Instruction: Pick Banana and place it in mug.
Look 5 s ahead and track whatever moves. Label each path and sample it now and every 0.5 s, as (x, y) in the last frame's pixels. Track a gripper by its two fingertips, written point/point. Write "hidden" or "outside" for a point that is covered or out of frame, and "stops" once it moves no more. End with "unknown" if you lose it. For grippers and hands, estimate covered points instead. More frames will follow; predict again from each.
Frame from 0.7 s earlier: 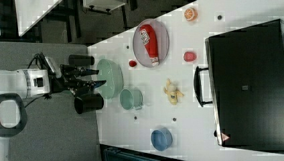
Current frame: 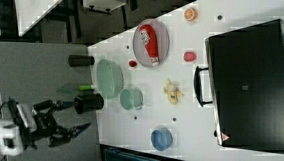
peeled toy banana: (173, 92) (173, 92) (173, 92) (173, 92) (169, 93) (161, 94) (153, 95) (134, 100) (109, 108) (110, 111) (112, 113)
black robot gripper: (78, 104)/(91, 124) (115, 101)/(127, 116) (150, 98)/(162, 108) (167, 96)/(175, 101) (172, 95)/(177, 96) (164, 94)/(169, 95) (155, 92)/(160, 94) (137, 96)/(142, 99) (113, 104)/(118, 106) (113, 107)/(118, 109) (113, 110)/(118, 112)

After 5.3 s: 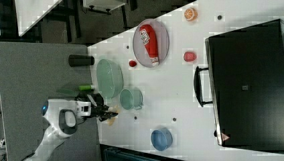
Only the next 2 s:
peeled toy banana: (112, 114) (121, 108) (128, 101) stops
black robot gripper: (114, 111)/(118, 114) (119, 105)/(125, 110) (121, 98)/(130, 108) (102, 96)/(112, 109) (87, 96)/(97, 109)

